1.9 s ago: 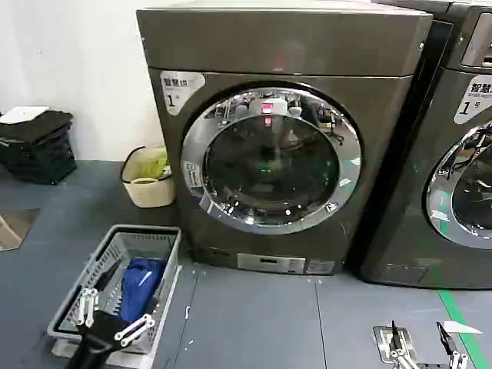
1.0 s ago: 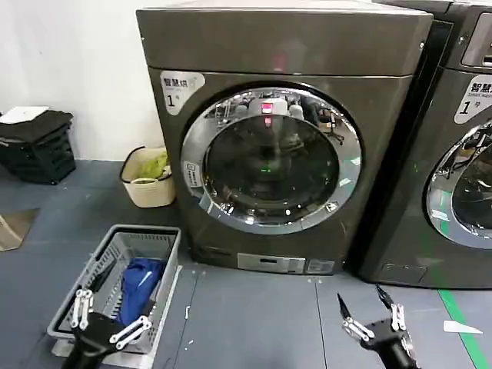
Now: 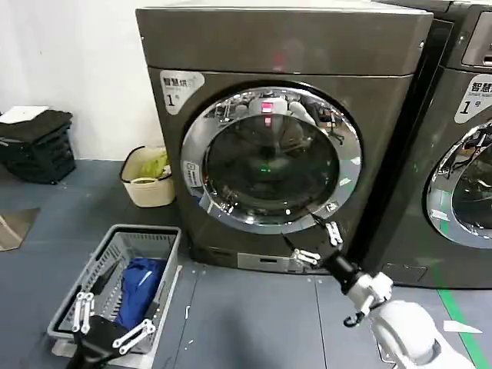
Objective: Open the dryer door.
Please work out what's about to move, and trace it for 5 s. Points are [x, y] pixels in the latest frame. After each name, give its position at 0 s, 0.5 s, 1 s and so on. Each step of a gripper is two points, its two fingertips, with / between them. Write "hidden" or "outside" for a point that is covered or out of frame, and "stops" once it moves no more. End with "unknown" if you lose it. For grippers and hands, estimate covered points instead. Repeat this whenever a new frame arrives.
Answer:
round chrome and glass dryer door: [271, 161] [271, 161] [271, 161] [271, 161] [271, 161] [271, 161] [271, 161] [270, 164] [269, 168] [268, 174] [269, 185]
robot's left gripper: [114, 259]/[157, 276] [114, 260]/[157, 277] [113, 261]/[156, 278] [112, 261]/[156, 278] [112, 261]/[156, 278] [109, 260]/[154, 277] [108, 260]/[153, 277] [106, 260]/[150, 276] [97, 258]/[142, 274] [77, 252]/[122, 265] [74, 245]/[118, 258]
robot's right gripper: [282, 206]/[306, 186] [263, 195]/[285, 175] [244, 186]/[265, 166] [232, 181]/[251, 161] [220, 177]/[239, 158] [209, 176]/[228, 157] [202, 176]/[220, 157] [193, 183]/[209, 162] [185, 199]/[199, 175] [193, 220]/[203, 190] [209, 257]/[208, 220]

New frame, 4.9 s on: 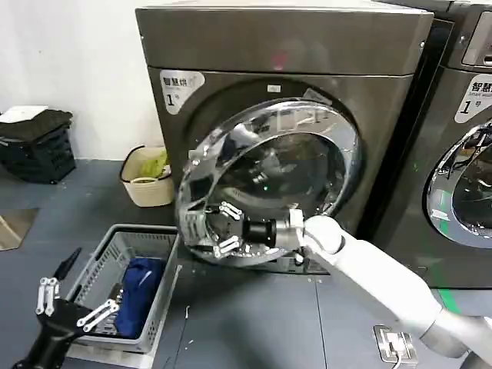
round chrome and glass dryer door: [268, 182] [274, 197] [287, 208] [299, 219] [312, 230] [333, 238] [378, 244] [406, 244] [428, 240] [446, 224] [452, 209]
robot's left gripper: [74, 246]/[118, 259] [82, 227]/[124, 242] [132, 200]/[165, 220] [177, 181]/[203, 206] [232, 189]/[254, 220] [280, 193]/[299, 227] [319, 191]/[337, 227] [359, 193]/[376, 231] [387, 191]/[401, 229] [406, 179]/[420, 214] [423, 180]/[442, 215]
robot's right gripper: [206, 247]/[207, 211] [233, 291]/[224, 248] [280, 316]/[267, 267] [335, 320]/[327, 269] [399, 326]/[407, 274] outside outside stops

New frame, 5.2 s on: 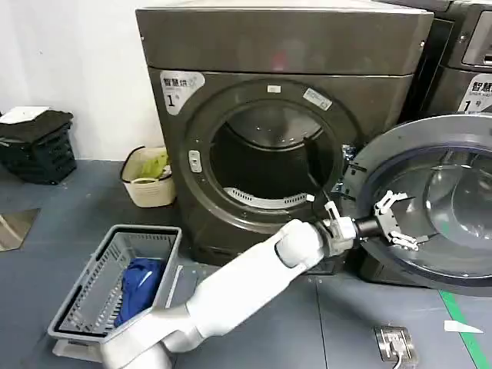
robot's left gripper: [424, 185]/[442, 220] [406, 199]/[423, 240] [342, 203]/[358, 239] [245, 219]/[265, 244] [161, 236]/[186, 243] [89, 266]/[118, 259] [61, 286]/[91, 283] [50, 241]/[72, 260] [61, 252]/[50, 278] [67, 270]/[44, 291] [94, 258]/[70, 275]

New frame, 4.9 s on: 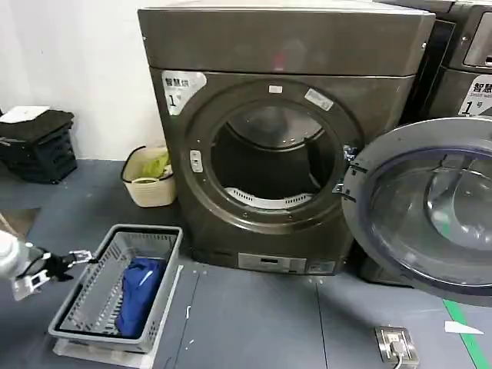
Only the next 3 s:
robot's left gripper: [87, 262]/[63, 279] [115, 247]/[92, 261] [111, 243]/[87, 255] [108, 246]/[83, 259] [111, 249]/[87, 262] [104, 240]/[78, 251] [111, 252]/[86, 264]

